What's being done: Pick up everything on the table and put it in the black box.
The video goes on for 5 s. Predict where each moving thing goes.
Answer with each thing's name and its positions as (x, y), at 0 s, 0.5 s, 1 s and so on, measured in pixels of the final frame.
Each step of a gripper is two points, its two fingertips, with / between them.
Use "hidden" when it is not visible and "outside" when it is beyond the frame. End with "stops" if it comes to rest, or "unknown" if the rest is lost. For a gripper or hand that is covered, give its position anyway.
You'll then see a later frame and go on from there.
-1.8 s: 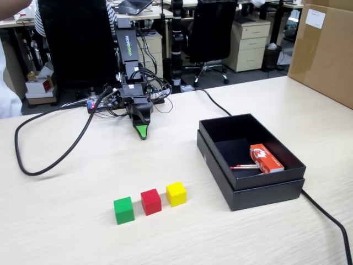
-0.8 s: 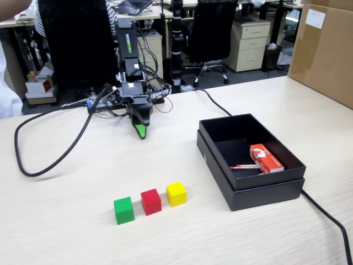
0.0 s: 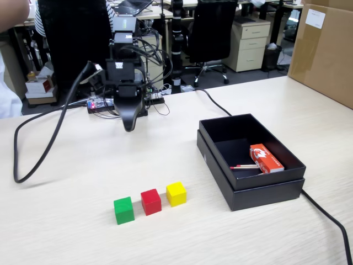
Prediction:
green cube: (124, 210) (124, 210) (123, 208) (123, 205) (131, 170) (176, 114) (224, 115) (228, 142) (229, 148) stops
black robot gripper: (130, 130)/(129, 131) (115, 162)/(110, 167) (118, 177)/(115, 185) (122, 193)/(119, 203) (132, 171)/(131, 181) (175, 118)/(181, 122) (223, 119)/(235, 119) (225, 143)/(239, 143) (201, 139)/(213, 138) (170, 128)/(179, 126) (160, 163)/(166, 169)

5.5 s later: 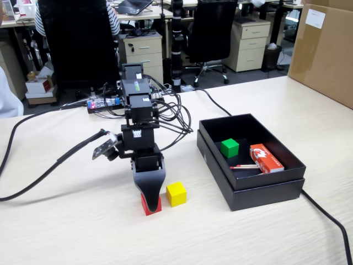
red cube: (151, 202) (148, 173) (210, 113) (220, 136) (229, 158) stops
yellow cube: (176, 194) (176, 194) (176, 194) (176, 194) (176, 194) (176, 194) (176, 194) (176, 194) (176, 194) (186, 181) (208, 148)
black robot gripper: (150, 197)/(153, 211) (147, 175)/(149, 185) (207, 117)/(218, 120) (216, 137)/(230, 136) (224, 157)/(243, 153) (211, 131)/(230, 124) (187, 136)/(199, 137) (175, 167)/(184, 177) (173, 187)/(181, 199) (182, 180)/(188, 190) (204, 149)/(212, 156)

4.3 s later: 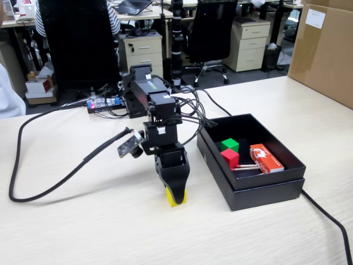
yellow cube: (176, 194) (199, 161) (222, 128) (225, 137) (226, 142) (227, 143) stops
black robot gripper: (173, 192)/(179, 203) (195, 162)/(203, 170) (217, 131)/(227, 136) (220, 139)/(230, 145) (200, 137)/(206, 138) (175, 130)/(177, 125) (151, 122)/(148, 112) (146, 129)/(142, 118) (147, 138)/(148, 122) (149, 138)/(152, 120) (148, 138)/(151, 120)

